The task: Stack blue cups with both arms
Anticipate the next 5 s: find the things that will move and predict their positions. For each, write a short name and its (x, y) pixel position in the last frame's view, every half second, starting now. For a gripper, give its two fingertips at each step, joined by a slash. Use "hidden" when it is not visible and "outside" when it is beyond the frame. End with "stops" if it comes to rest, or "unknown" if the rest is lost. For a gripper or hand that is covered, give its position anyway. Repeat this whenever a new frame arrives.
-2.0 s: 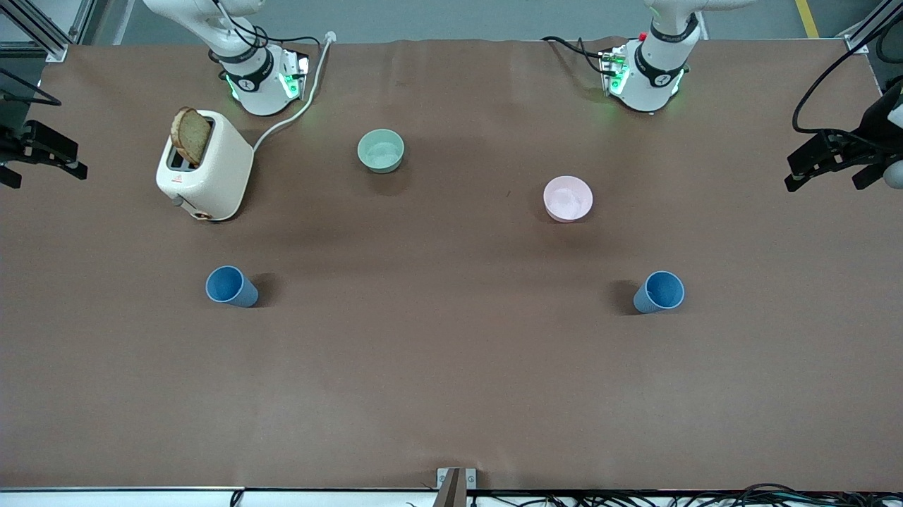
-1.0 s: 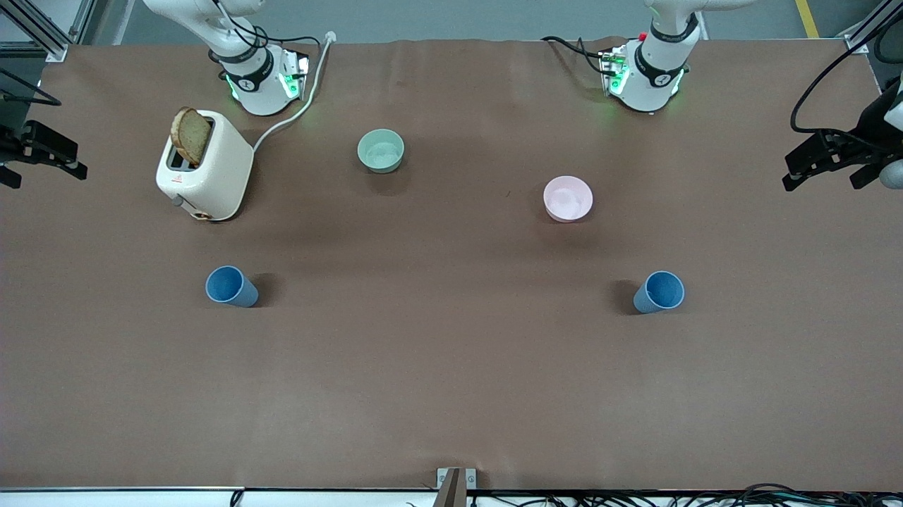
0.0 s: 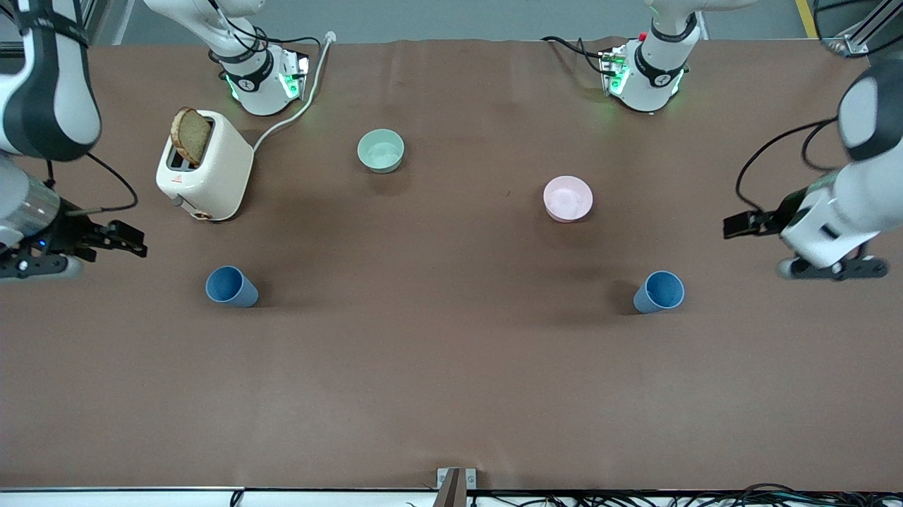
blue cup: (231, 287) (231, 287) (231, 287) (231, 287) (226, 286) (193, 267) (137, 223) (125, 201) (129, 202) (195, 217) (293, 225)
blue cup: (659, 293) (659, 293) (659, 293) (659, 293) (660, 295) (635, 299) (540, 283) hidden hidden (450, 270) (450, 270)
robot's left gripper: (726, 235)/(777, 234) (684, 282)/(726, 282) (666, 294)/(706, 294) (663, 294)/(690, 294) (678, 300)/(680, 300) (664, 305)/(666, 306) (531, 285)/(533, 286) (466, 273)/(467, 274) (456, 268)/(474, 282) (577, 295)/(626, 313) (723, 322)/(777, 324)
robot's right gripper: (94, 257)/(142, 252) (149, 289)/(186, 287) (182, 293)/(209, 292) (200, 290)/(215, 289) (207, 284)/(208, 284) (172, 270)/(174, 270) (101, 213)/(103, 213) (92, 196)/(94, 195) (95, 196)/(97, 196) (158, 209)/(161, 209) (272, 227)/(274, 227)

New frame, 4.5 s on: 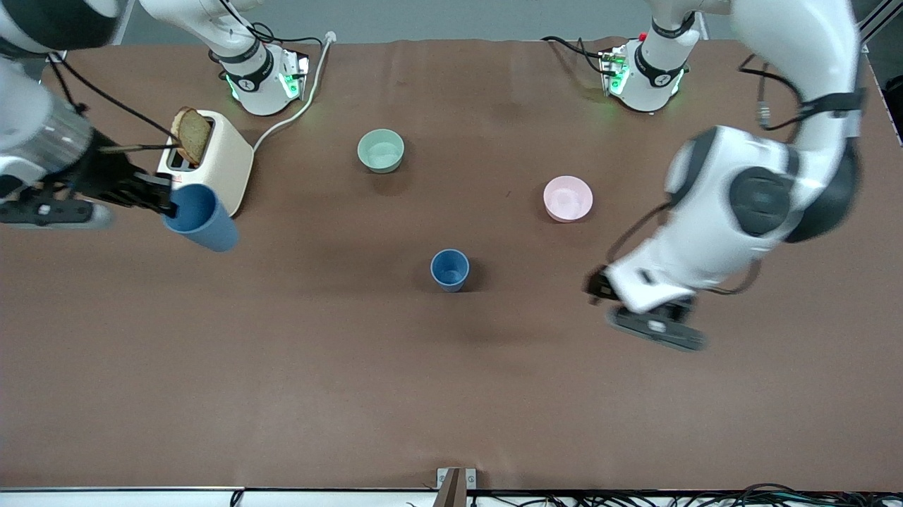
blue cup: (200, 218) (300, 225) (401, 232) (425, 239) (446, 245) (447, 251) (447, 254) (449, 260) stops
robot's left gripper: (592, 299)/(642, 316) (728, 319)/(782, 321) (810, 277)/(871, 270) (811, 229)/(871, 222) (805, 230)/(864, 224) (801, 230)/(859, 224) (798, 215)/(856, 209) (797, 215)/(855, 209) stops
robot's right gripper: (167, 211)/(169, 211) (279, 228)/(282, 228) (377, 228)/(379, 228) (414, 236)/(416, 236) (425, 242)/(427, 242) (426, 247)/(428, 247) (426, 249)/(429, 249) (412, 251)/(439, 252) (289, 251)/(331, 257) (130, 243)/(176, 251) (41, 202)/(92, 203)

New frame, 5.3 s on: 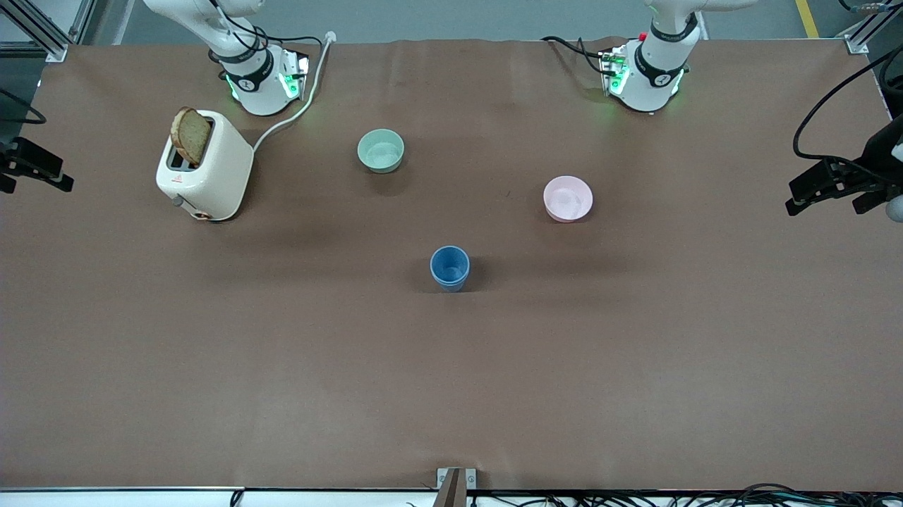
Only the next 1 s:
robot's right gripper: (15, 187)/(69, 186) (2, 174)/(58, 172) (5, 169)/(61, 167)

